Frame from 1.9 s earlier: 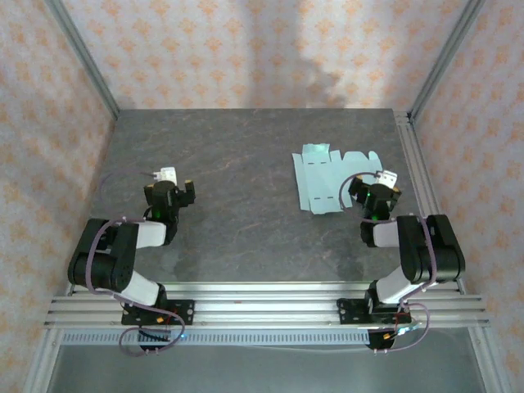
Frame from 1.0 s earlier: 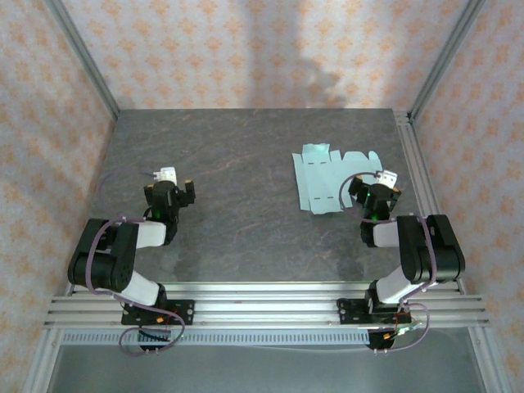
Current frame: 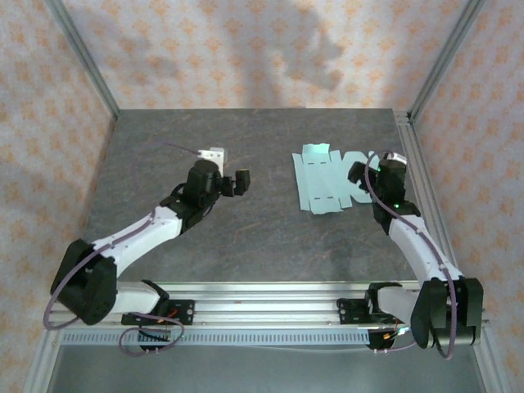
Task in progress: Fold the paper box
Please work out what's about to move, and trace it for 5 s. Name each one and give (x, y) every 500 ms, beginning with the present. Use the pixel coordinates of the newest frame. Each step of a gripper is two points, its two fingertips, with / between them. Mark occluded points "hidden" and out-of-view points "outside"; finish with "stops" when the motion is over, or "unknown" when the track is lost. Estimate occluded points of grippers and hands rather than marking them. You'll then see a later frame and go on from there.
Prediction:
light blue paper box: (336, 179) (336, 179) (336, 179) (337, 178) (315, 179) (289, 179) (281, 174) (292, 177) (292, 177) (278, 178) (265, 194)
robot's left gripper: (216, 169)/(245, 172) (267, 181)/(289, 174) (291, 187)/(301, 183) (300, 184)/(300, 184) (277, 182)/(278, 182) (252, 182)/(252, 182) (254, 188)/(254, 188) (235, 189)/(252, 170) (212, 178)/(235, 164) (207, 185)/(233, 173) (199, 179)/(225, 169)
robot's right gripper: (360, 167)/(386, 180) (352, 179)/(378, 190) (352, 179)/(377, 190) (352, 181)/(378, 193) (345, 185)/(371, 195) (335, 184)/(360, 194) (331, 179)/(352, 194) (316, 192)/(335, 209) (301, 208)/(306, 214) (305, 202)/(305, 202) (301, 196)/(301, 196)

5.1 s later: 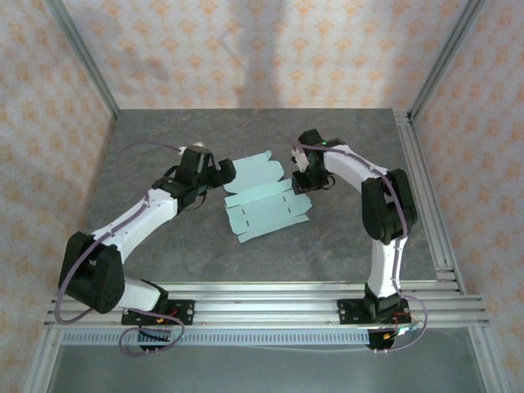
light blue paper box: (263, 198) (263, 198) (263, 198) (263, 199) (263, 198) (266, 203) (267, 204) (267, 203) (269, 211) (272, 218) (273, 221)
robot's left gripper: (201, 178)/(228, 168) (213, 181)/(239, 174) (217, 181)/(243, 177) (214, 183)/(240, 179) (210, 184)/(237, 181) (209, 186)/(236, 184) (213, 185)/(239, 183) (215, 186)/(241, 183) (215, 186)/(241, 183) (230, 195)/(254, 195) (252, 219)/(261, 220)
robot's right gripper: (298, 192)/(305, 191) (304, 190)/(329, 194) (304, 212)/(316, 226) (291, 223)/(294, 227) (297, 214)/(297, 215) (309, 204)/(317, 206) (313, 211)/(325, 221) (305, 216)/(305, 216) (305, 210)/(305, 210) (305, 206)/(321, 205) (310, 210)/(324, 213)

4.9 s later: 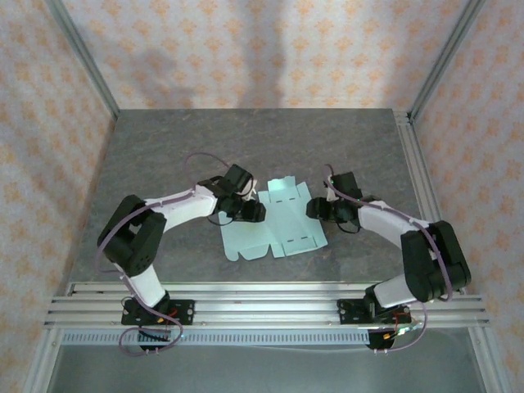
light blue paper box: (273, 221) (273, 221) (273, 219) (274, 215) (275, 210) (282, 199) (277, 203) (271, 203) (264, 201) (259, 199) (259, 199)
robot's left gripper: (252, 217)/(263, 218) (251, 223)/(259, 223) (251, 222)/(260, 223) (251, 217)/(269, 217) (237, 199)/(260, 196) (227, 199)/(252, 194) (225, 196)/(250, 191) (234, 175)/(258, 170) (260, 158)/(284, 155) (271, 155)/(287, 151) (269, 159)/(284, 154)
robot's right gripper: (310, 211)/(324, 213) (310, 210)/(322, 212) (310, 211)/(317, 211) (312, 209)/(312, 209) (314, 204)/(314, 204) (318, 193)/(318, 193) (316, 197)/(316, 197) (308, 183)/(308, 183) (300, 184)/(300, 184) stops

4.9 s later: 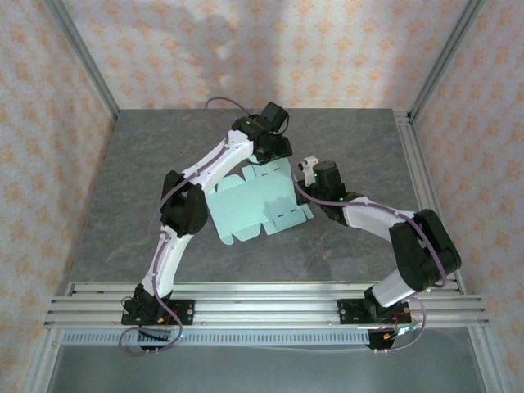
robot's left gripper: (271, 158)/(286, 153) (267, 169)/(281, 165) (271, 170)/(284, 165) (267, 153)/(291, 148) (280, 157)/(300, 157) (279, 161)/(295, 161) (279, 169)/(291, 169) (284, 175)/(288, 174) (282, 175)/(290, 173) (283, 175)/(291, 172) (258, 168)/(286, 162)

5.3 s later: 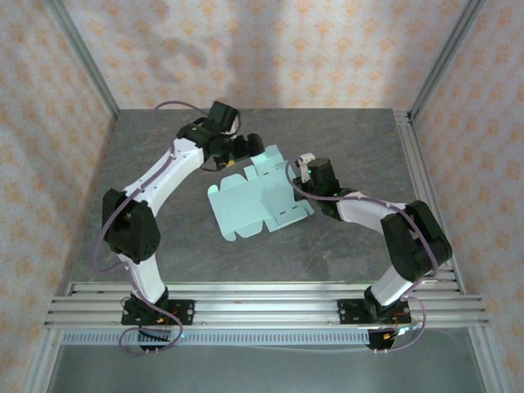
light blue paper box: (260, 196) (258, 200) (258, 201) (258, 201) (258, 201) (260, 205) (262, 207) (263, 207) (265, 206) stops
robot's left gripper: (234, 160)/(259, 151) (232, 177)/(245, 173) (241, 171)/(254, 169) (247, 177)/(258, 175) (254, 179)/(264, 179) (255, 188)/(262, 188) (256, 194)/(263, 194) (243, 179)/(255, 178) (214, 189)/(240, 187) (211, 185)/(237, 182) (209, 186)/(234, 180)
robot's right gripper: (297, 180)/(297, 180) (295, 183)/(295, 183) (294, 184)/(295, 184) (294, 184)/(294, 184) (294, 184)/(295, 184) (295, 186)/(295, 186) (297, 188)/(297, 188) (298, 190)/(298, 190) (297, 194)/(309, 192) (300, 199)/(304, 199) (300, 199)/(304, 198)

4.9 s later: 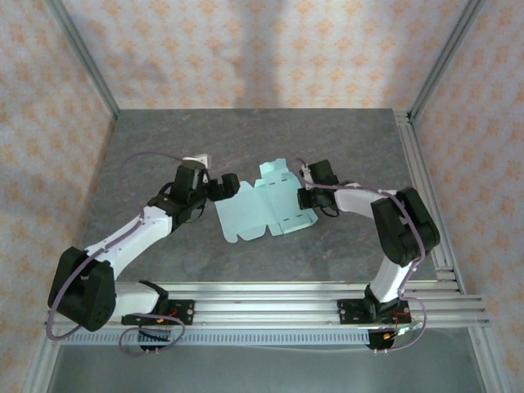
robot's left gripper: (209, 185)/(234, 180) (209, 186)/(235, 181) (207, 185)/(231, 177) (197, 190)/(220, 178) (195, 191)/(218, 179) (196, 184)/(219, 172) (206, 163)/(227, 154) (233, 168)/(249, 167) (233, 172)/(247, 172) (235, 180)/(245, 182) (237, 183)/(247, 186)
robot's right gripper: (301, 198)/(303, 198) (300, 197)/(303, 196) (300, 194)/(300, 194) (302, 178)/(302, 178) (295, 172)/(295, 171) (288, 178)/(288, 177) (286, 176)/(286, 176) (285, 178)/(285, 178) stops

